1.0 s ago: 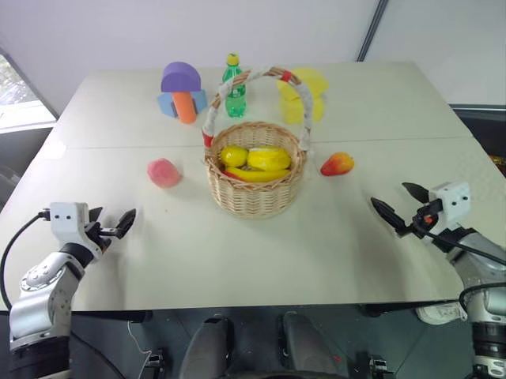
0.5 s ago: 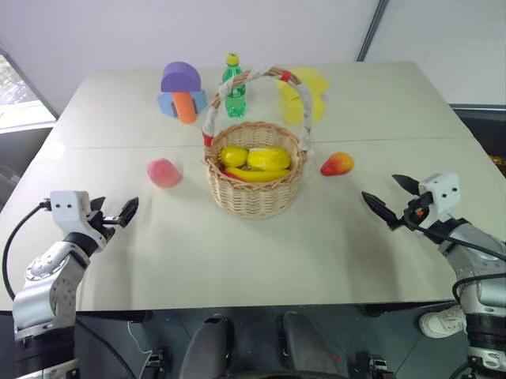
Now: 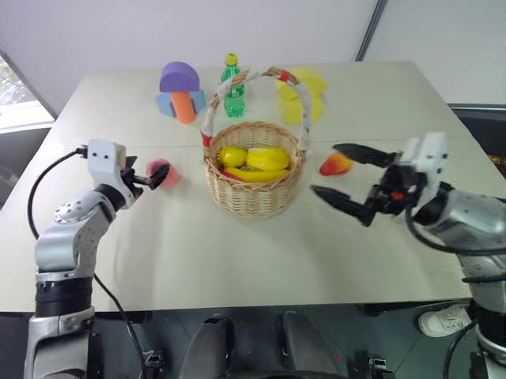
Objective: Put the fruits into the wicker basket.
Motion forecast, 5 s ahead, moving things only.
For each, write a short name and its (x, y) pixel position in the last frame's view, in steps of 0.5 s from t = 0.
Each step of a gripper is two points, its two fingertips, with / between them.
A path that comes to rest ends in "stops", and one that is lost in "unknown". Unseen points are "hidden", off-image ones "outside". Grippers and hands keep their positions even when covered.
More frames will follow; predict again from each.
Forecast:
pink peach: (164, 173) (164, 173) (182, 171) (228, 165) (257, 160) (266, 169) (274, 178) stops
red and yellow mango: (338, 164) (338, 164) hidden hidden (338, 164) (338, 165) (338, 165) (338, 165) (339, 164) (361, 160) (289, 153)
left gripper: (137, 156)/(168, 164) (151, 159)/(178, 165) (173, 156)/(196, 166) (221, 143)/(247, 161) (250, 138)/(275, 162) (247, 151)/(269, 176) (244, 163)/(263, 191) (233, 166)/(253, 195) (244, 171)/(263, 206) (235, 171)/(254, 204) (213, 168)/(232, 197)
right gripper: (311, 186)/(332, 147) (261, 208)/(278, 166) (264, 202)/(283, 161) (288, 188)/(311, 153) (313, 168)/(339, 143) (329, 162)/(348, 146) (345, 156)/(357, 148) (332, 164)/(355, 151) (323, 163)/(345, 152) (345, 158)/(368, 154) (270, 159)/(297, 137)

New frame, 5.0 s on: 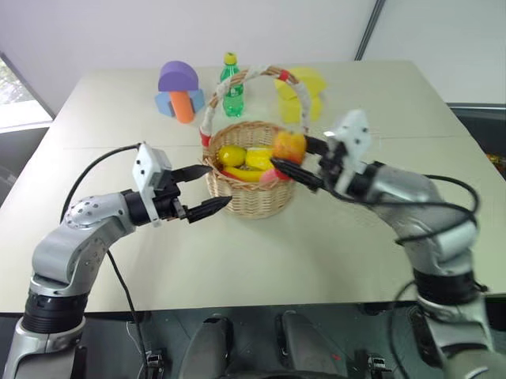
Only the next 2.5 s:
pink peach: (274, 178) (275, 177) (275, 177) (278, 174) hidden (395, 159)
red and yellow mango: (289, 153) (265, 148) (248, 155) (236, 158) (328, 136) (366, 128)
wicker basket: (255, 156) (256, 156) (258, 155) (261, 152) (354, 135) (393, 131)
large yellow fruit: (269, 159) (269, 158) (269, 158) (270, 157) (361, 144) (398, 141)
yellow banana: (256, 175) (256, 175) (257, 175) (259, 173) hidden (380, 151)
left gripper: (213, 168)/(232, 197) (216, 167)/(237, 196) (219, 165)/(241, 194) (223, 163)/(244, 193) (230, 162)/(252, 192) (234, 162)/(255, 192)
right gripper: (270, 159)/(297, 137) (272, 141)/(294, 127) (286, 134)/(304, 127) (300, 127)/(315, 125) (399, 123)/(409, 120) (434, 117)/(444, 118)

